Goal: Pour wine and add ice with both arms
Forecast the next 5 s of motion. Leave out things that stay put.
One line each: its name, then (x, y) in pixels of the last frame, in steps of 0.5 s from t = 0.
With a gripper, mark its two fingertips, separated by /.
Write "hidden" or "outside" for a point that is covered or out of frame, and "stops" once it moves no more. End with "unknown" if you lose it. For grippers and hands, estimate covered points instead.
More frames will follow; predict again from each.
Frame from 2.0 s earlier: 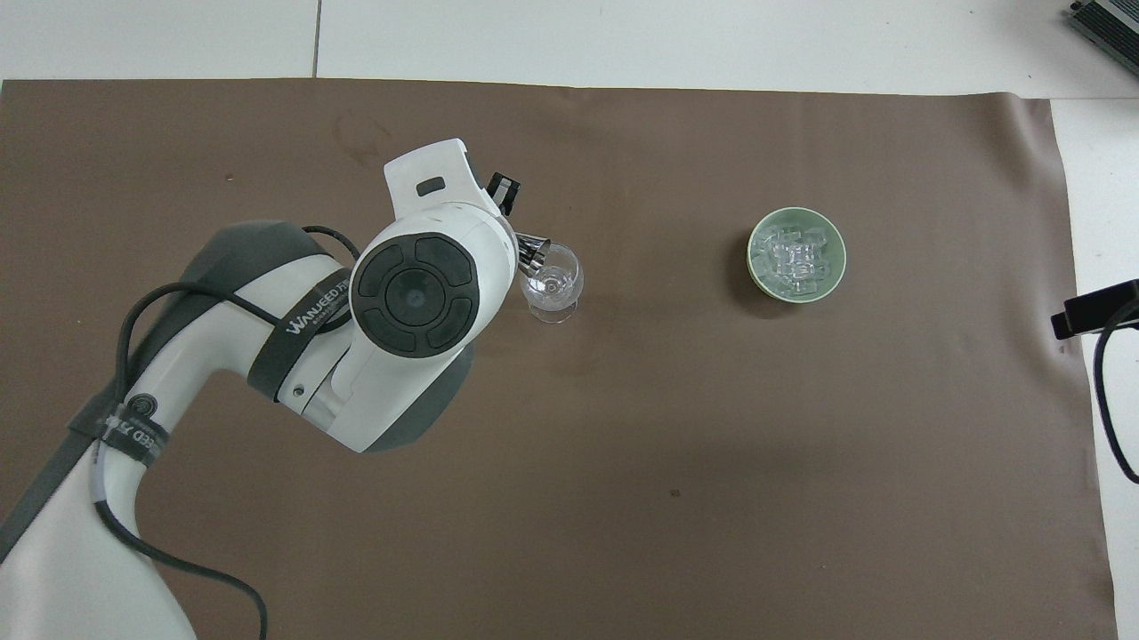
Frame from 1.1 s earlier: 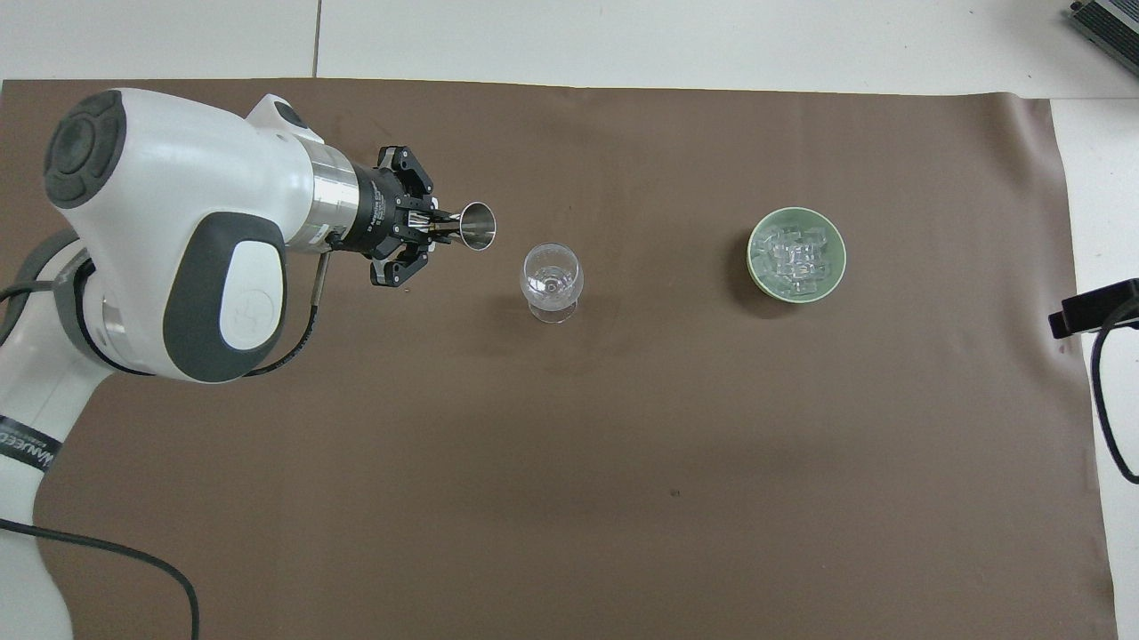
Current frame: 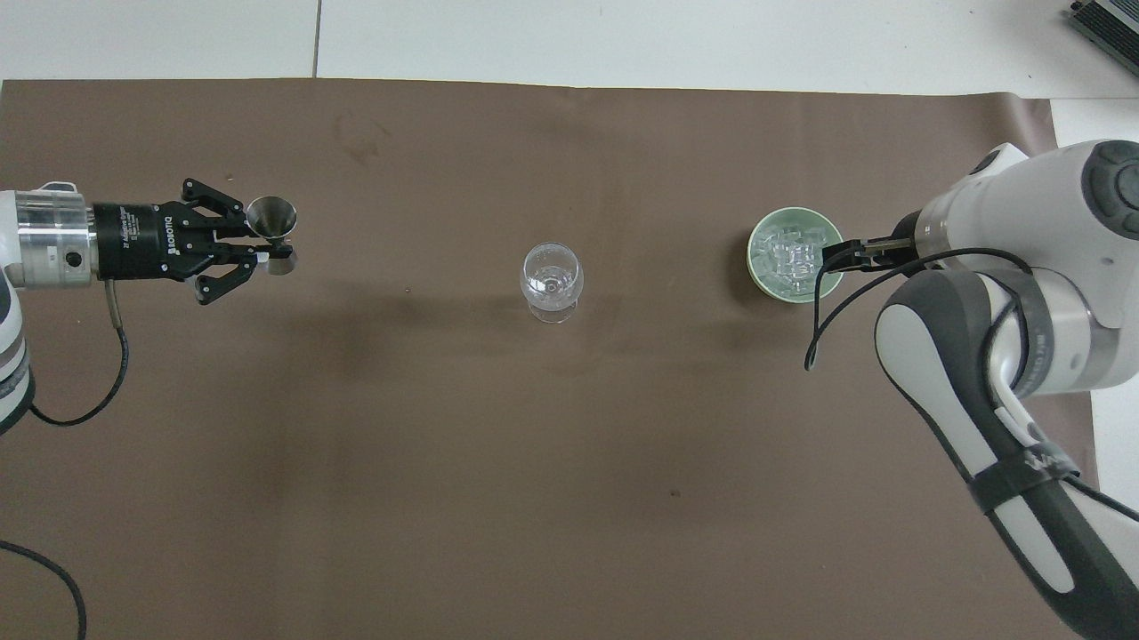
steel jigger: (274, 231) (247, 251) (222, 272) (210, 272) (217, 273) (227, 272) stops
robot's left gripper: (282, 229)/(285, 245) (257, 246)/(261, 262) (233, 266)/(240, 279) (221, 264)/(229, 276) (220, 263)/(229, 274) (233, 262)/(243, 272) (239, 261)/(248, 271) (241, 264)/(251, 275) (231, 260)/(254, 283) (223, 257)/(256, 289) (207, 261)/(246, 310)
robot's right gripper: (901, 257)/(830, 262) (843, 245)/(779, 247) (823, 247)/(780, 249) (811, 250)/(778, 251) (804, 250)/(784, 250) (805, 243)/(789, 244) (776, 216)/(758, 217) (661, 225)/(642, 223) (613, 244)/(594, 239) (596, 236)/(578, 228) (559, 253)/(540, 247)

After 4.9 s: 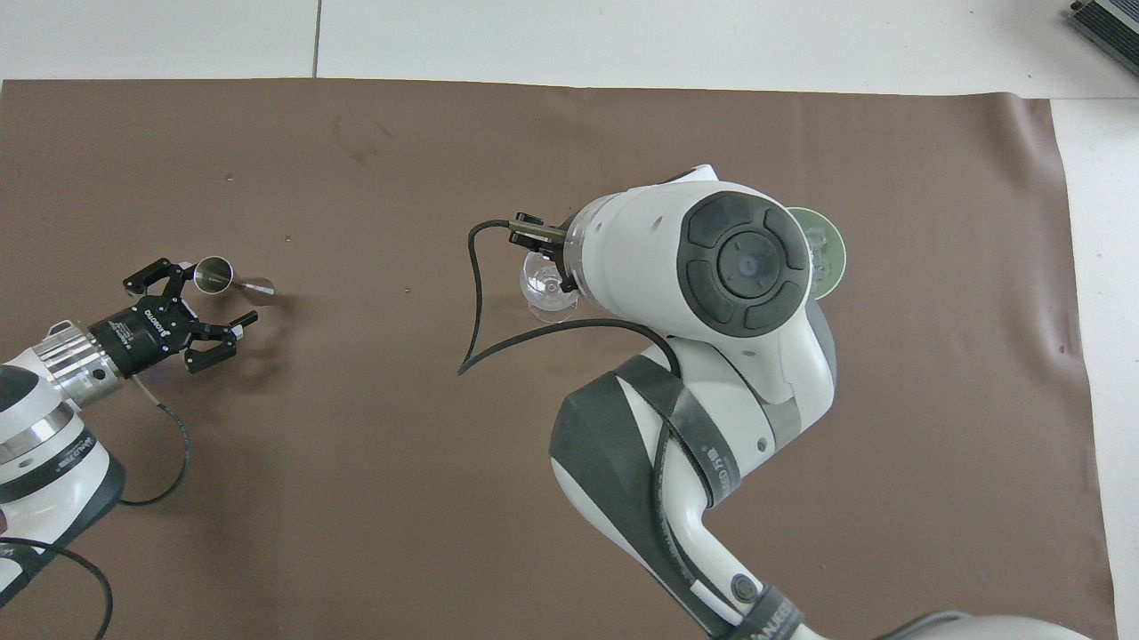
robot's left gripper: (209, 261)/(249, 309) (175, 273)/(202, 334) (70, 274)/(75, 347) (35, 250)/(10, 323) (64, 256)/(0, 299) (69, 257)/outside (137, 279)/(42, 286) (130, 295)/(32, 298) (137, 308)/(38, 309) (126, 312)/(25, 314) (125, 313)/(23, 315)
robot's right gripper: (565, 250)/(545, 243) (559, 262)/(539, 256) (566, 269)/(547, 263) (564, 263)/(545, 257) (563, 262)/(544, 256) (563, 262)/(545, 256) (567, 264)/(541, 256) (581, 269)/(556, 261) (741, 285)/(686, 276) (956, 330)/(874, 331) (995, 332)/(899, 338)

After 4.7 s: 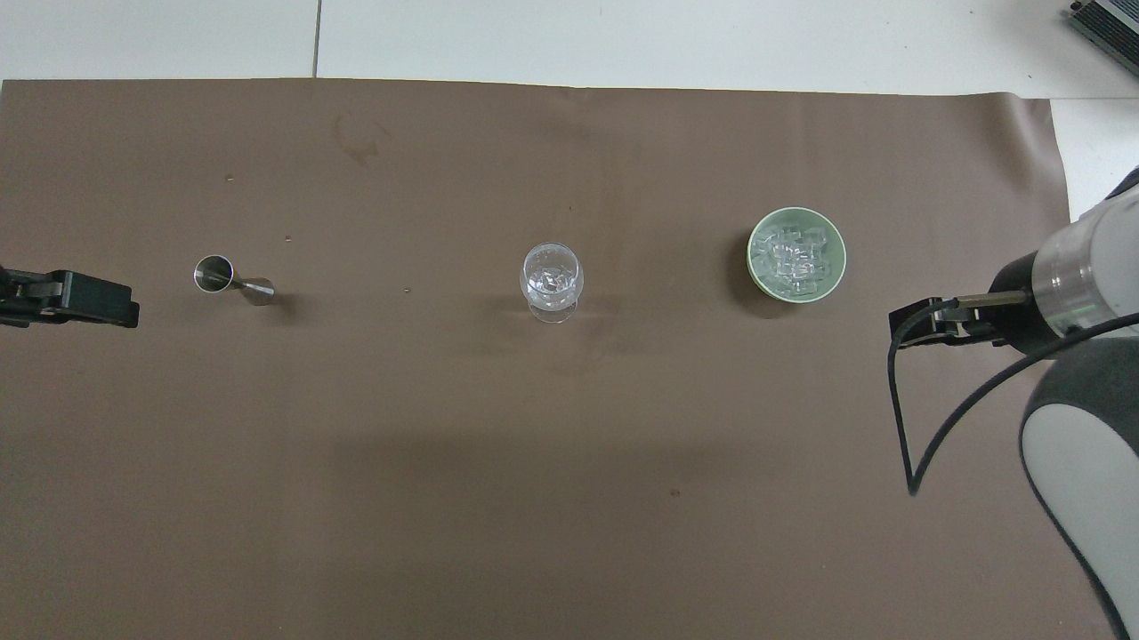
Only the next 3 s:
robot's right gripper: (988, 333)/(900, 336) (999, 332)/(903, 338) (1075, 338)/(979, 346) outside/(1064, 351) outside/(1066, 350) stops

